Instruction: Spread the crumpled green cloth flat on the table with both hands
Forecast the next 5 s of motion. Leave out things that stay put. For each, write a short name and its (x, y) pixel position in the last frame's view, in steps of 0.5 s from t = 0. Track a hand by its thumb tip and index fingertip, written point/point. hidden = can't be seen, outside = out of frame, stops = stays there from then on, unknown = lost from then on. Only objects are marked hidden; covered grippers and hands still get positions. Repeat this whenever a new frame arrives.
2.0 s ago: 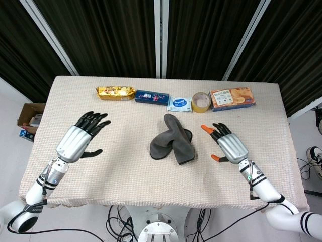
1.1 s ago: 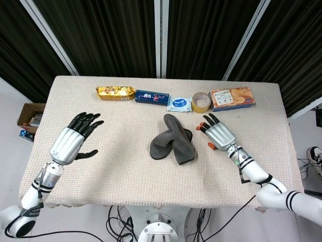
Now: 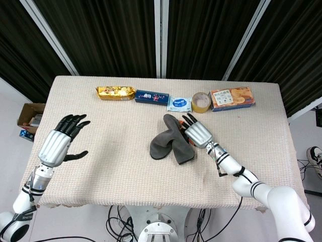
green and grey cloth: (173, 141) (172, 140) (169, 132) (159, 127) (152, 131) (150, 136) (150, 136) (150, 136) (150, 135) (150, 131) (154, 119)
left hand: (88, 152)/(90, 122) (87, 152)/(89, 122) (100, 150)/(101, 128) (106, 136)/(108, 116) (121, 122)/(125, 105) (140, 113)/(145, 100) (153, 117)/(156, 108) (154, 119)/(156, 113) (150, 118)/(151, 113) (138, 113)/(140, 109) (123, 100)/(124, 96)
right hand: (188, 139)/(182, 129) (184, 136)/(178, 128) (172, 114)/(166, 105) (157, 107)/(150, 100) (150, 118)/(144, 112) (148, 128)/(141, 124) (148, 128)/(140, 123) (150, 126)/(143, 121) (152, 124)/(145, 119) (156, 117)/(152, 113) (167, 107)/(162, 102)

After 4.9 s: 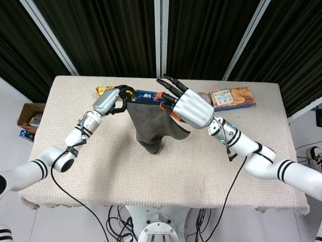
green and grey cloth: (155, 124) (148, 102) (140, 119) (138, 129) (140, 136) (137, 146) stops
left hand: (126, 103)/(128, 99) (110, 89)/(110, 84) (106, 110)/(107, 106) (107, 135)/(109, 130) (108, 144)/(111, 139) (105, 152)/(111, 133) (93, 147)/(96, 124) (87, 145)/(87, 121) (87, 147)/(86, 123) (85, 147)/(84, 123) (79, 146)/(76, 121)
right hand: (167, 111)/(162, 105) (168, 92)/(164, 87) (161, 122)/(156, 118) (162, 144)/(157, 141) (159, 157)/(154, 154) (138, 156)/(138, 150) (155, 138)/(153, 130) (172, 134)/(164, 125) (176, 139)/(166, 131) (179, 140)/(171, 133) (166, 167)/(153, 162)

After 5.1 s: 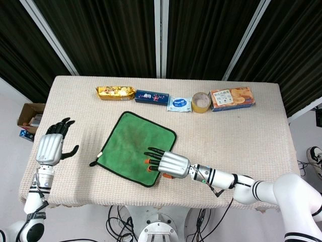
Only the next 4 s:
left hand: (78, 146)/(74, 121) (78, 147)/(74, 123) (80, 147)/(76, 123) (80, 146)/(76, 122) (78, 146)/(74, 122) (75, 147)/(70, 122) (74, 147)/(69, 122) (73, 146)/(68, 121) (52, 144)/(45, 119)
right hand: (163, 174)/(148, 169) (159, 187)/(145, 183) (167, 193)/(152, 187) (171, 184)/(155, 178) (183, 153)/(170, 145) (178, 140)/(169, 134) (175, 136)/(168, 131) (178, 134)/(168, 126) (197, 131)/(185, 113)

